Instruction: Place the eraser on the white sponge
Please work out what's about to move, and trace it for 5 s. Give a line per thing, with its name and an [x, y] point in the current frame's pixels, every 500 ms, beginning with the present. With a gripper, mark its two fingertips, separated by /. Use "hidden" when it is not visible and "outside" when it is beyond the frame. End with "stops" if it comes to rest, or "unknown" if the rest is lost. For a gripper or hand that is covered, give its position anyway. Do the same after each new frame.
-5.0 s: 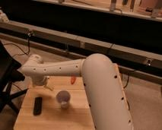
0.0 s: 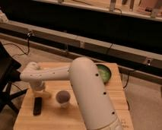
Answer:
black rectangular eraser: [38, 106] [38, 106] [38, 106] [38, 106] [38, 106] [38, 106] [38, 106] [38, 106] [38, 109] [38, 111] [38, 111]
robot's right gripper: [51, 95]/[35, 94] [42, 103]/[24, 102] [44, 106]/[26, 104] [45, 106]/[28, 104] [46, 104]/[29, 103] [47, 107]/[29, 105] [48, 104]/[31, 102] [48, 104]/[32, 102] [46, 105]/[34, 104] [44, 101]/[38, 100] [43, 103]/[38, 103]

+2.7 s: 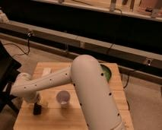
black rectangular eraser: [38, 106] [38, 106] [38, 107] [38, 110] [38, 111] [38, 111] [38, 111] [38, 111] [38, 111] [38, 111] [37, 107]
robot's right gripper: [47, 105]/[30, 103] [47, 106]/[30, 104] [46, 103]/[35, 101] [46, 104]/[35, 102] [42, 103]/[40, 102] [44, 103]/[35, 102] [44, 103]/[26, 102] [45, 108]/[27, 106] [47, 111]/[30, 108] [43, 111]/[36, 109] [39, 107]/[38, 106]

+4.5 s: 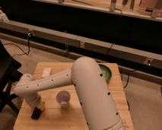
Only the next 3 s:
black rectangular eraser: [38, 111] [37, 107] [37, 103] [37, 99] [38, 94] [38, 89] [38, 87]
robot's right gripper: [43, 111]/[36, 109] [39, 107]/[38, 106] [38, 98]/[37, 98] [41, 98]/[35, 96] [45, 97]/[36, 95] [39, 91]/[38, 91] [39, 83]/[38, 83]

